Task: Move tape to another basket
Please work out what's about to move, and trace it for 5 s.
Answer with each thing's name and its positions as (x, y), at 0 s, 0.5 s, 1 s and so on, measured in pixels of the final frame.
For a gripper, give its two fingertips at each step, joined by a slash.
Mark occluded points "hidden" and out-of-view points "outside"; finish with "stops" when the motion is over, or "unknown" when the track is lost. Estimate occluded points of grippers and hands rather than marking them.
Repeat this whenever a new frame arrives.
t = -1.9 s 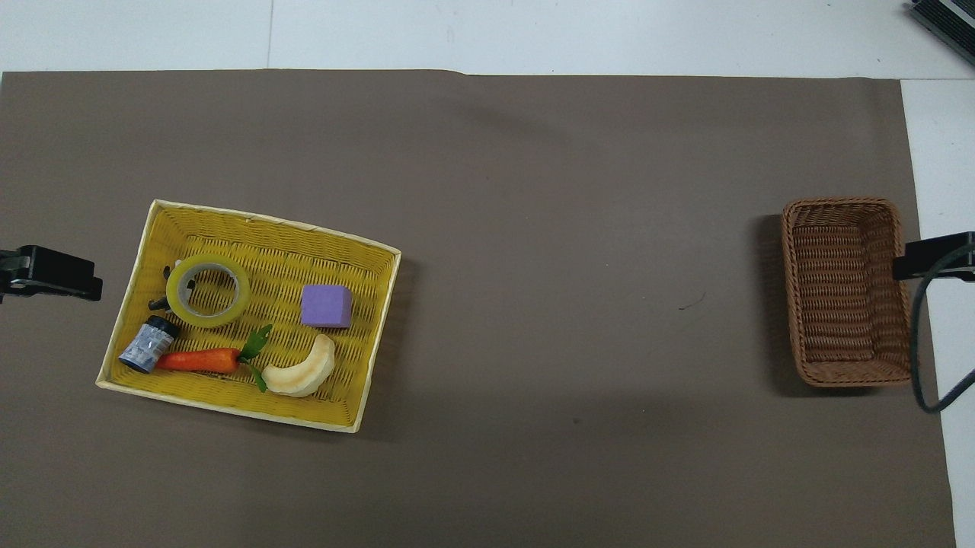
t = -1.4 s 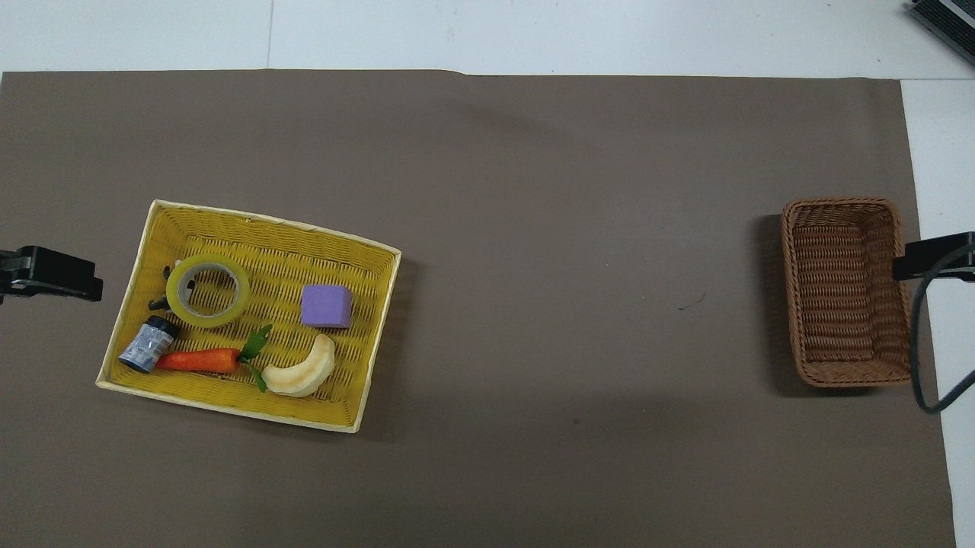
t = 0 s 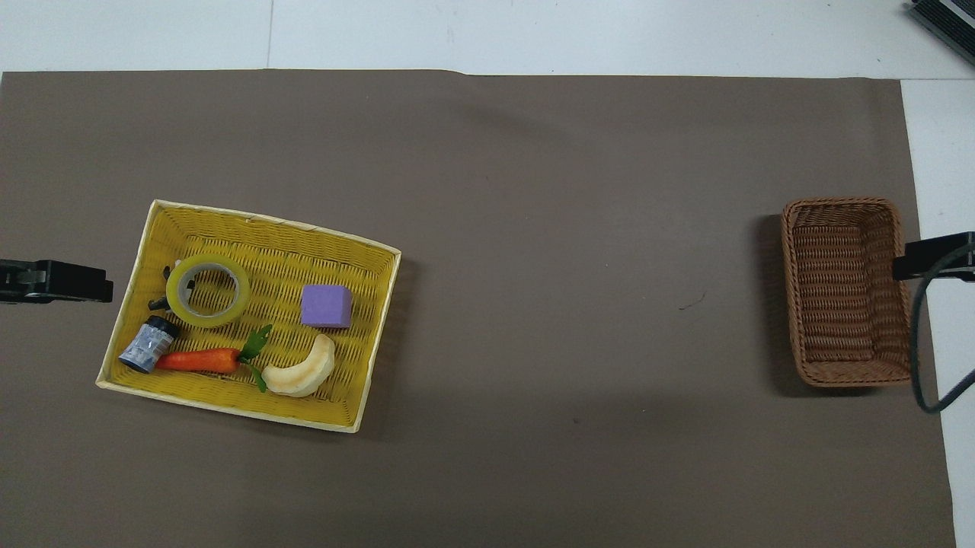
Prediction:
yellow tape roll: (207, 291) (207, 291) (207, 291) (207, 291) (211, 291) (203, 289) (181, 284) (165, 274) (261, 269) (407, 265) (516, 265)
robot's left gripper: (102, 291)/(12, 293) (132, 286)/(50, 286) (169, 286)/(98, 286) (189, 290)/(136, 289) (206, 298)/(169, 297) (192, 295)/(178, 295) (153, 280)/(137, 280) (118, 277)/(100, 278) (242, 273)/(228, 275) (390, 271)/(378, 274) (495, 269)/(481, 273)
robot's right gripper: outside/(900, 269) outside/(900, 269) outside/(900, 269) outside/(900, 269) outside/(900, 269) outside/(900, 269) outside/(900, 269) outside/(900, 269) outside/(899, 277) (918, 269)/(834, 266) (773, 266)/(705, 253)

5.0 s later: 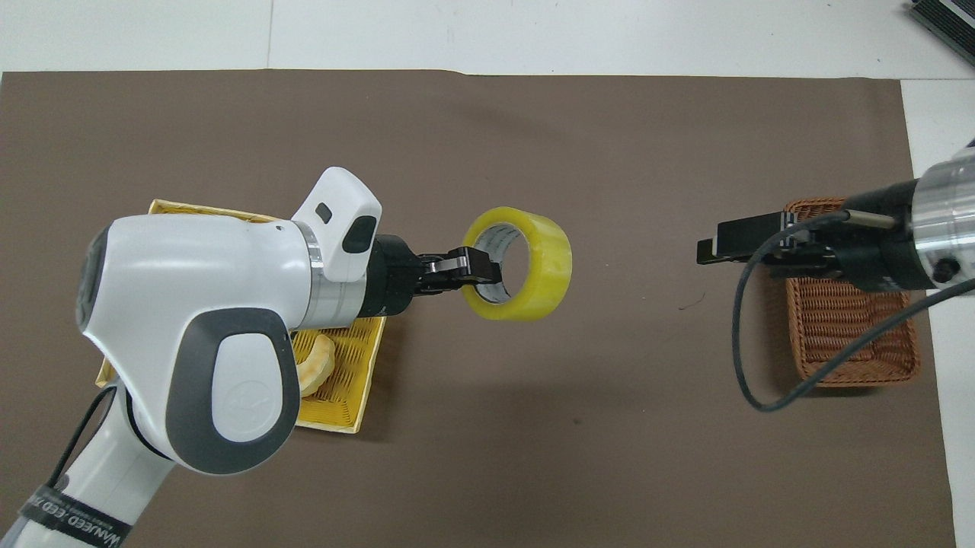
yellow tape roll: (516, 265) (564, 270) (594, 278) (606, 272) (615, 261) (670, 228) (799, 245) (855, 266) (865, 273) (863, 278) (842, 264)
robot's left gripper: (495, 270)/(482, 273) (543, 274)/(529, 279) (575, 292)/(559, 296) (578, 270)/(563, 275) (590, 252)/(567, 262) (566, 202)/(508, 236) (404, 190)/(350, 222) (261, 194)/(198, 215) (118, 237)/(33, 236) (90, 255)/outside (86, 253)/outside
robot's right gripper: (772, 266)/(704, 253) (654, 258)/(591, 244) (651, 248)/(594, 227) (649, 240)/(606, 228) (652, 236)/(618, 225) (701, 228)/(671, 214) (868, 242)/(846, 231) (903, 271)/(886, 268) (905, 274)/(889, 273) (901, 278)/(887, 277) (872, 265)/(858, 264)

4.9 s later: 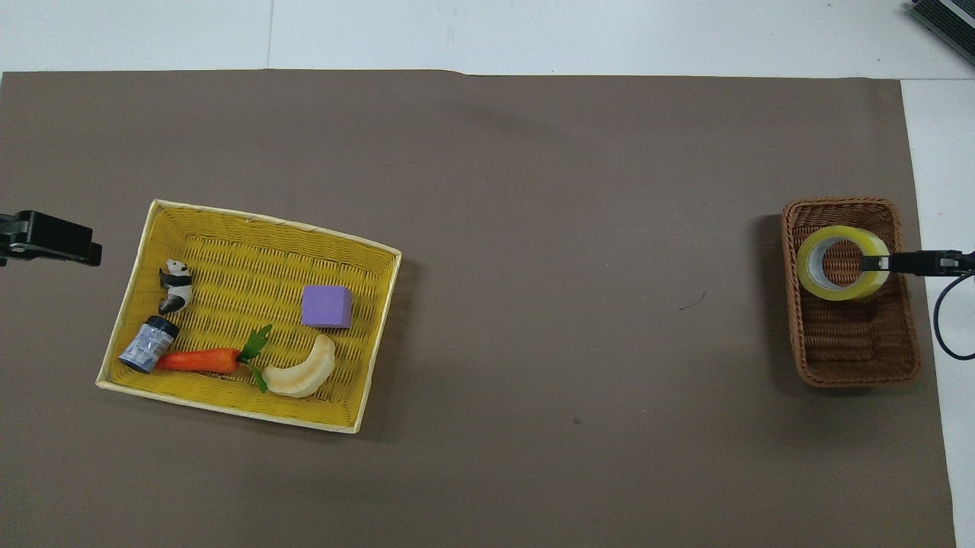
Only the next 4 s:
robot's right gripper: (876, 263)/(863, 262) (875, 267)/(861, 266) (910, 233)/(879, 229) (933, 182)/(876, 177) (912, 200)/(838, 188) (959, 266)/(871, 247) (940, 274)/(855, 256) (939, 274)/(854, 256) (924, 286)/(839, 270)

